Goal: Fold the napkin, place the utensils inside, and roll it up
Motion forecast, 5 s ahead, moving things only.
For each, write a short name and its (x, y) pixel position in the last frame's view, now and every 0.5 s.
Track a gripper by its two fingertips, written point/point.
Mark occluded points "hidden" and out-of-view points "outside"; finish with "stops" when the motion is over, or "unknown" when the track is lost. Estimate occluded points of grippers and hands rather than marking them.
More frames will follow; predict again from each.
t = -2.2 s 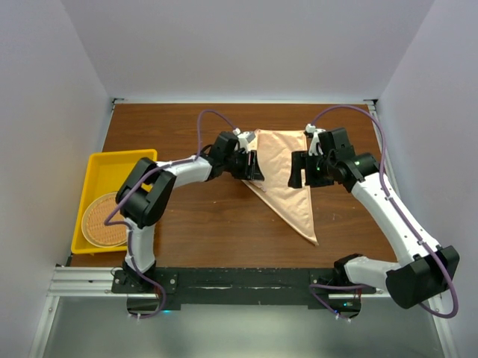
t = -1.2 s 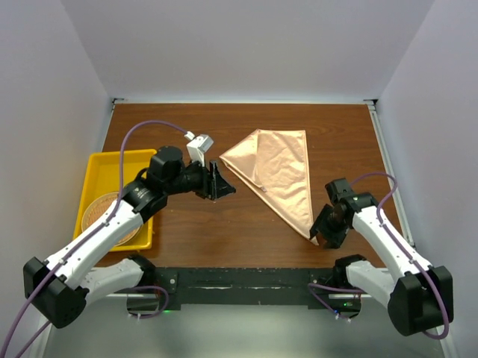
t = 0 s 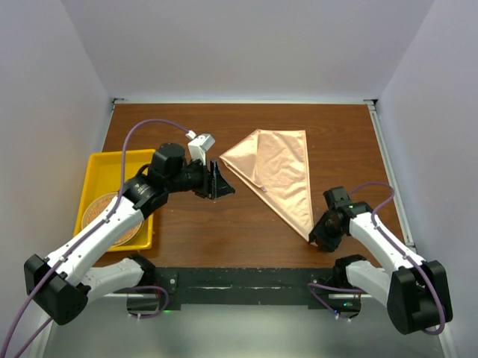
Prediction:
peach satin napkin: (279, 172) (279, 171) (277, 168) (270, 160) stops
robot's left gripper: (226, 187)/(234, 190) (228, 185)/(235, 187) (226, 181)/(234, 183) (224, 172)/(233, 173) (218, 165)/(227, 163) (218, 165)/(226, 163) (226, 162)/(233, 160) (248, 149)/(250, 148) (243, 154)/(244, 153) (237, 156)/(238, 156) (232, 157)/(233, 157)
robot's right gripper: (310, 242)/(319, 249) (312, 244)/(314, 246) (306, 208)/(307, 208) (259, 161)/(259, 161) (245, 152)/(245, 152) (241, 155)/(241, 155) (235, 146)/(249, 149) (288, 149)/(294, 152) (287, 147)/(296, 150) (288, 154)/(301, 157) (292, 157)/(305, 160)

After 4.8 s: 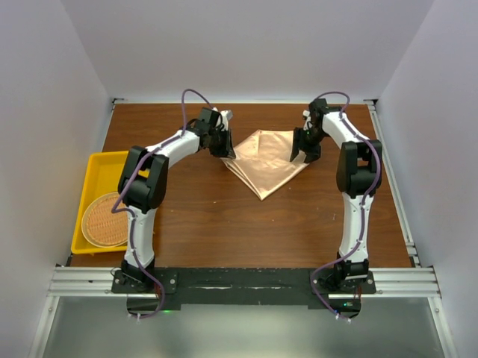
robot's left gripper: (233, 156)/(235, 156) (237, 152)/(238, 152) (241, 144)/(244, 143) (228, 139)/(235, 138) (231, 152)/(236, 150) (229, 152)/(235, 151) (232, 154)/(232, 154) (230, 153)/(230, 153) (227, 158)/(228, 158) (208, 141)/(227, 137) (216, 158)/(228, 155)
robot's right gripper: (292, 160)/(304, 163) (291, 151)/(303, 154) (290, 150)/(302, 153) (290, 151)/(301, 155) (290, 151)/(301, 155) (290, 152)/(302, 155) (290, 152)/(302, 155) (291, 151)/(303, 154) (288, 153)/(300, 156) (260, 153)/(279, 150) (250, 166)/(265, 160)

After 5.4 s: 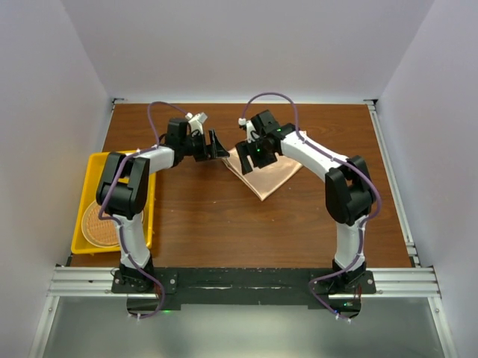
robot's left gripper: (217, 156)/(228, 154) (217, 158)/(228, 156) (216, 160)/(227, 158) (213, 165)/(224, 161) (223, 179)/(233, 171) (228, 179)/(236, 167) (221, 172)/(227, 159) (232, 172)/(239, 161) (234, 173)/(240, 163) stops
robot's right gripper: (243, 173)/(259, 167) (243, 185)/(256, 174) (243, 184)/(253, 174) (246, 183)/(251, 178) stops

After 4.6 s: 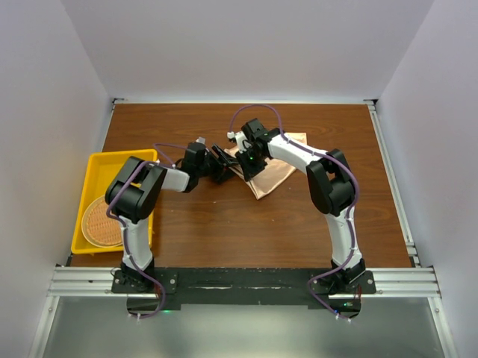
robot's left gripper: (234, 173)/(241, 163) (237, 173)/(242, 164) (239, 171)/(242, 167) (241, 170)/(241, 170) (238, 174)/(238, 174) (238, 177)/(238, 177) (238, 177)/(238, 177) (237, 179)/(237, 179) (235, 179)/(235, 179) (222, 182)/(227, 176) (205, 171)/(212, 163)
robot's right gripper: (247, 179)/(249, 178) (245, 180)/(247, 178) (244, 180)/(246, 179) (244, 181)/(247, 179) (234, 183)/(248, 171) (235, 200)/(248, 185) (233, 194)/(246, 178) (238, 191)/(247, 180) (241, 185)/(241, 184) stops

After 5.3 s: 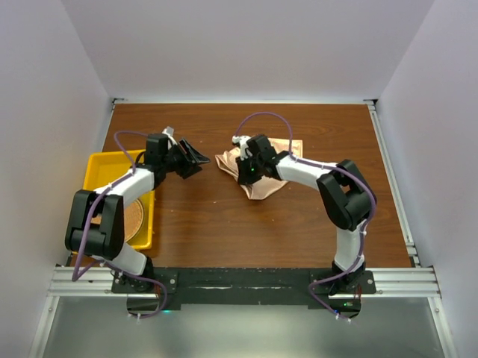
peach satin napkin: (262, 164) (267, 167) (272, 171) (274, 172) (276, 172) (278, 171) (278, 169) (276, 168) (273, 166) (268, 164) (262, 166)
robot's left gripper: (202, 168)/(209, 160) (220, 178)/(227, 173) (230, 172)/(232, 171) (247, 165)/(247, 165) (253, 172)/(253, 172) (255, 171)/(255, 171) (255, 171)/(255, 171) (255, 171)/(255, 171) (254, 171)/(254, 171) (223, 152)/(229, 148) (225, 183)/(235, 173)
robot's right gripper: (240, 181)/(241, 181) (240, 182)/(241, 182) (247, 188)/(248, 188) (251, 187)/(252, 188) (253, 187)/(253, 187) (254, 183)/(257, 185) (255, 183)/(267, 183) (243, 196)/(262, 184) (253, 187)/(254, 186) (248, 185)/(249, 185) (237, 190)/(238, 190)

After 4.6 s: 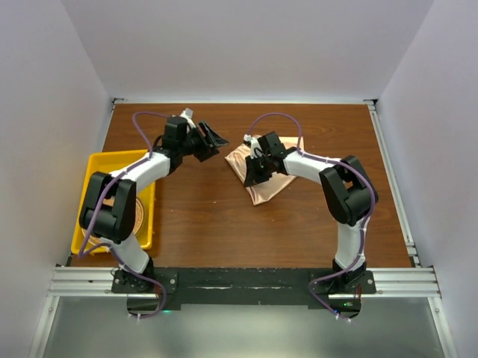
peach satin napkin: (266, 164) (261, 167) (258, 170) (259, 171) (259, 171) (260, 165) (261, 159) (261, 158) (256, 161) (246, 165) (244, 170)
robot's left gripper: (219, 152)/(227, 144) (225, 181)/(234, 172) (227, 173)/(228, 172) (235, 163)/(235, 163) (237, 165)/(237, 165) (240, 163)/(240, 163) (240, 163)/(240, 163) (241, 163)/(241, 163) (240, 162)/(240, 162) (230, 162)/(232, 160) (207, 153)/(213, 148)
robot's right gripper: (246, 185)/(247, 185) (236, 190)/(237, 190) (235, 188)/(236, 188) (235, 188)/(236, 188) (235, 188)/(236, 188) (234, 181)/(243, 185) (243, 183)/(262, 177) (248, 193)/(262, 177) (248, 185)/(248, 184) (232, 192)/(233, 192) (227, 194)/(227, 194)

